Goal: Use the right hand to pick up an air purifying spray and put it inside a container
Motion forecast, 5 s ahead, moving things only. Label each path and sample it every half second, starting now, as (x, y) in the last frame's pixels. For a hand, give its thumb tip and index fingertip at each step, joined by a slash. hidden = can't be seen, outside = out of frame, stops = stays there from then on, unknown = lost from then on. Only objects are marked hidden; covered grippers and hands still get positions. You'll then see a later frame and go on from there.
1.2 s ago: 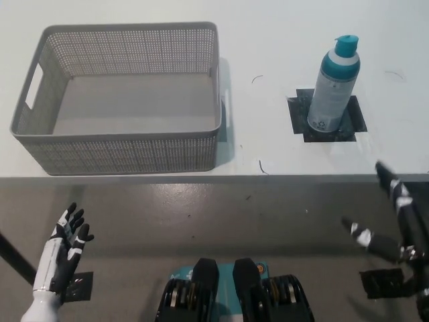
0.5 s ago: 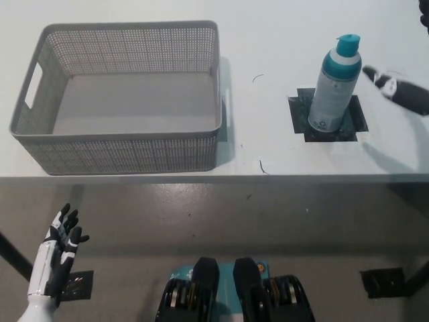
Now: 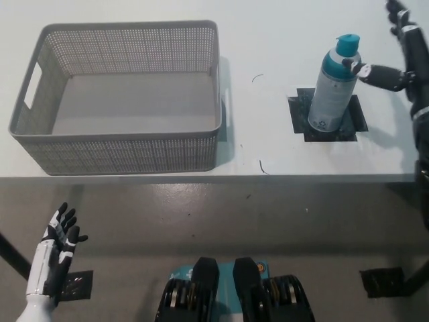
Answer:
white spray can with teal cap: (335, 85) (337, 84) (342, 76) (367, 45) hidden (168, 1) (161, 29) (165, 70) (167, 79) stops
left robot hand: (76, 227)/(65, 204) (85, 229)/(65, 203) (86, 230)/(65, 203) (78, 241)/(66, 201) (76, 238)/(64, 198) (84, 237)/(72, 197) (87, 233)/(75, 193) (87, 232)/(75, 192) (87, 234)/(75, 194) (91, 228)/(75, 197) (91, 227)/(72, 203)
right robot hand: (345, 62)/(389, 2) (317, 111)/(362, 69) (325, 110)/(360, 83) (339, 78)/(384, 61) (303, 1)/(349, 0) (188, 20)/(222, 0) (152, 66)/(184, 32) (151, 69)/(171, 12) (164, 14)/(195, 1) (264, 19)/(309, 0) (336, 212)/(376, 159)

